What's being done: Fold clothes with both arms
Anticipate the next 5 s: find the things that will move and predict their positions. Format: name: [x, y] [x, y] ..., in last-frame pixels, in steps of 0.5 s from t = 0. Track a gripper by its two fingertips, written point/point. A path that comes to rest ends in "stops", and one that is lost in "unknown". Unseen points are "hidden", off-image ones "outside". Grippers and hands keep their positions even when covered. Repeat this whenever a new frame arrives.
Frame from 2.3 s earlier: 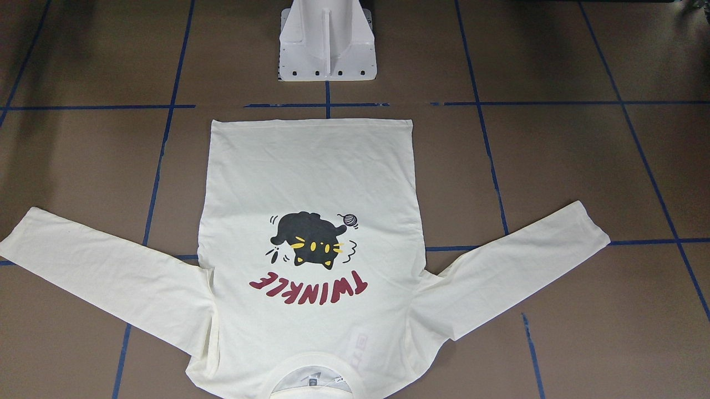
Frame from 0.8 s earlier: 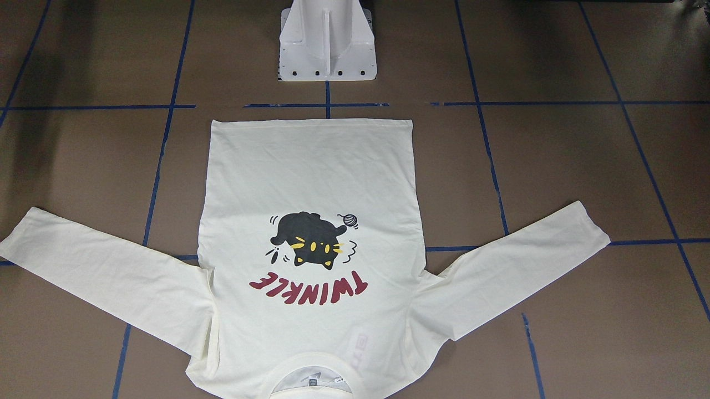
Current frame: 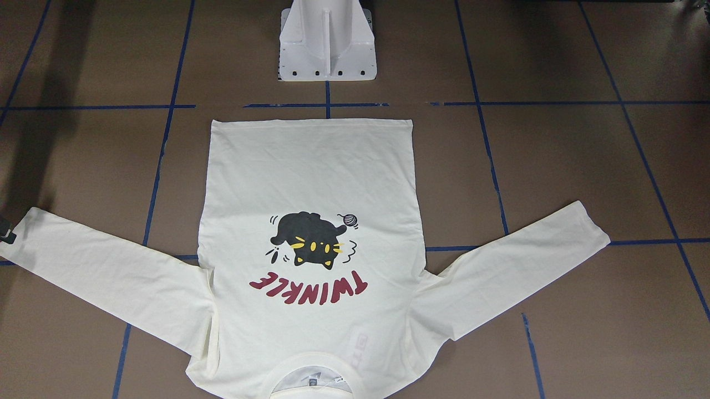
cream long-sleeve cat shirt: [312, 264] [312, 264] [312, 264] [316, 264] [324, 264] [332, 264] stops
robot's left gripper: outside outside outside outside outside outside outside [706, 164]/[664, 152] [638, 194]/[600, 189] [622, 231]/[590, 229] [605, 236]/[581, 235]
robot's right gripper: [11, 243]/outside [15, 253]/outside [11, 258]/outside [8, 252]/[7, 252] [94, 243]/[93, 243] [298, 227]/[298, 227] [409, 220]/[407, 220] [448, 223]/[426, 220] [430, 203]/[388, 198] [342, 174]/[305, 172] [330, 171]/[295, 169]

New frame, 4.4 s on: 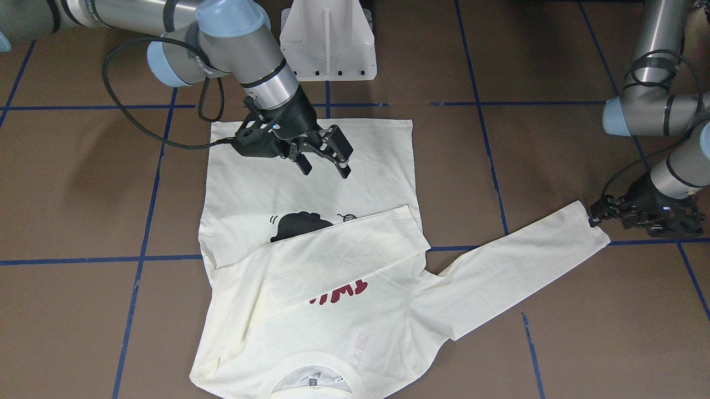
cream long-sleeve cat shirt: [334, 265] [334, 265] [335, 265] [334, 265] [331, 265] [322, 264] [314, 263] stops
robot's left gripper: [626, 226]/[592, 224] [608, 236]/[581, 235] [597, 236]/[583, 235] [585, 236]/[583, 236] [551, 234]/[549, 234] [396, 222]/[394, 222] [258, 209]/[255, 209] [218, 203]/[216, 203] [214, 217]/[210, 218] [224, 207]/[194, 211] [302, 200]/[265, 203]
robot's right gripper: [350, 178]/[314, 176] [331, 171]/[296, 169] [329, 172]/[294, 169] [328, 172]/[293, 170] [294, 165]/[260, 163] [187, 168]/[152, 167] [117, 176]/[79, 175] [107, 177]/[69, 175] [107, 175]/[69, 174] [134, 165]/[97, 164] [188, 143]/[154, 139]

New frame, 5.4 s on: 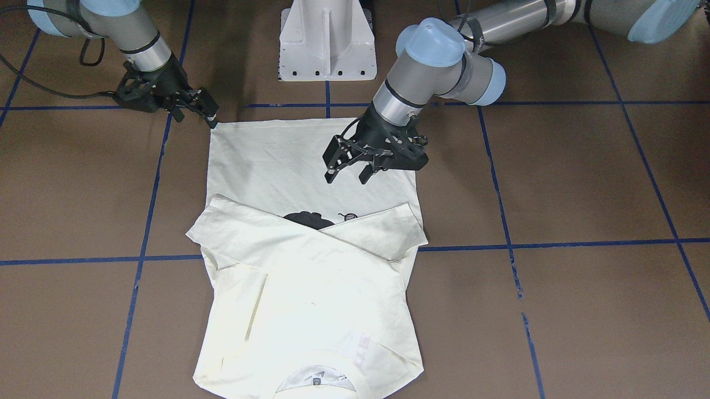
cream long-sleeve cat shirt: [311, 262] [311, 262] [311, 262] [311, 262] [311, 262] [311, 261] [311, 261] [311, 259] [311, 254] [311, 250] [312, 230]
robot's left gripper: [357, 185]/[325, 183] [380, 177]/[350, 176] [384, 177]/[354, 176] [384, 178]/[355, 177] [387, 178]/[358, 177] [411, 152]/[384, 155] [416, 129]/[391, 135] [421, 123]/[398, 130] [414, 124]/[401, 128] [405, 122]/[405, 122] [410, 94]/[410, 94]
robot's right gripper: [215, 129]/[184, 123] [224, 123]/[199, 118] [223, 129]/[200, 123] [223, 129]/[205, 125] [218, 127]/[217, 127] [221, 120]/[221, 120] [220, 119]/[220, 119] [220, 119]/[220, 119] [220, 119]/[219, 119] [219, 118]/[219, 118] [218, 90]/[218, 90]

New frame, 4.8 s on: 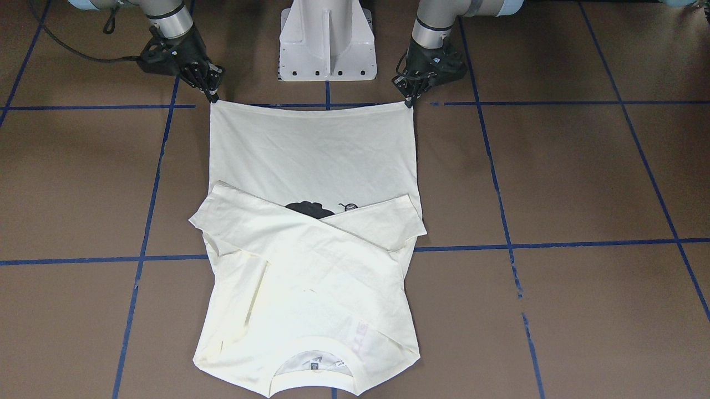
cream long-sleeve cat shirt: [311, 247] [314, 212] [315, 222] [316, 234] [318, 249] [318, 256] stops
robot's left gripper: [409, 109]/[408, 109] [410, 70]/[409, 70] [409, 100]/[409, 100] [429, 178]/[428, 179] [443, 240]/[442, 240] [450, 268]/[450, 268] [449, 271]/[449, 271] [456, 272]/[445, 277] [454, 270]/[435, 277] [446, 264]/[430, 269] [446, 263]/[430, 267]
robot's right gripper: [217, 104]/[216, 104] [217, 71]/[216, 71] [215, 96]/[215, 96] [205, 171]/[204, 170] [208, 249]/[208, 248] [203, 289]/[203, 289] [201, 305]/[200, 305] [209, 310]/[198, 306] [212, 282]/[190, 276] [209, 210]/[186, 202] [223, 199]/[200, 189]

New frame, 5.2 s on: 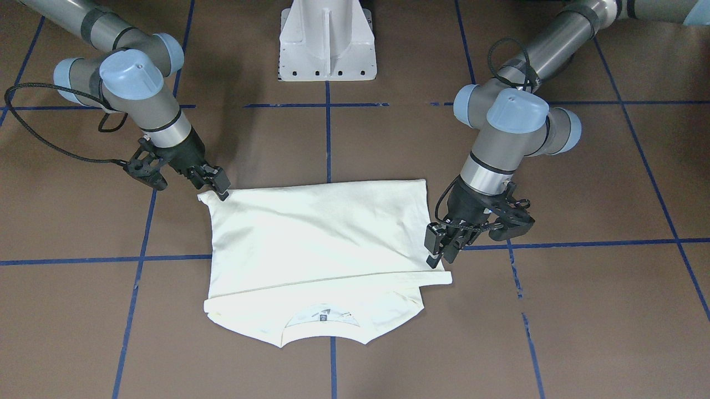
cream long-sleeve cat shirt: [318, 259] [318, 259] [317, 255] [295, 215] [273, 175] [264, 158] [264, 158] [264, 158] [265, 158] [265, 158] [292, 185]
robot's left gripper: [447, 263]/[430, 268] [448, 264]/[432, 268] [451, 264]/[435, 269] [449, 261]/[433, 265] [418, 230]/[397, 232] [388, 169]/[367, 175] [383, 144]/[366, 153] [376, 149]/[362, 157] [374, 156]/[362, 163] [376, 163]/[372, 165] [389, 180]/[388, 181]
robot's right gripper: [225, 201]/[203, 190] [224, 200]/[210, 193] [219, 191]/[218, 191] [215, 110]/[214, 110] [236, 47]/[227, 45] [237, 74]/[208, 66] [223, 114]/[196, 104] [222, 120]/[195, 109] stops

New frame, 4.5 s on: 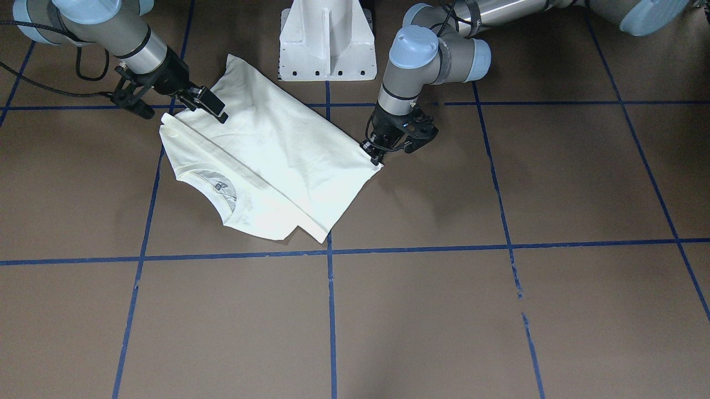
cream long-sleeve cat shirt: [265, 158] [295, 187] [323, 216] [340, 250] stops
robot's left gripper: [376, 164]/[373, 165] [391, 183]/[390, 183] [411, 281]/[410, 281] [422, 326]/[416, 329] [447, 252]/[429, 256] [452, 235]/[433, 239] [452, 235]/[434, 239] [452, 234]/[434, 238] [452, 234]/[433, 238] [450, 232]/[431, 235] [447, 225]/[428, 229]
robot's right gripper: [226, 122]/[198, 111] [227, 121]/[200, 111] [232, 120]/[204, 110] [248, 125]/[220, 116] [290, 161]/[258, 153] [305, 166]/[268, 165] [313, 169]/[276, 174] [314, 170]/[277, 175] [303, 170]/[266, 176] [257, 159]/[220, 167] [269, 152]/[231, 157]

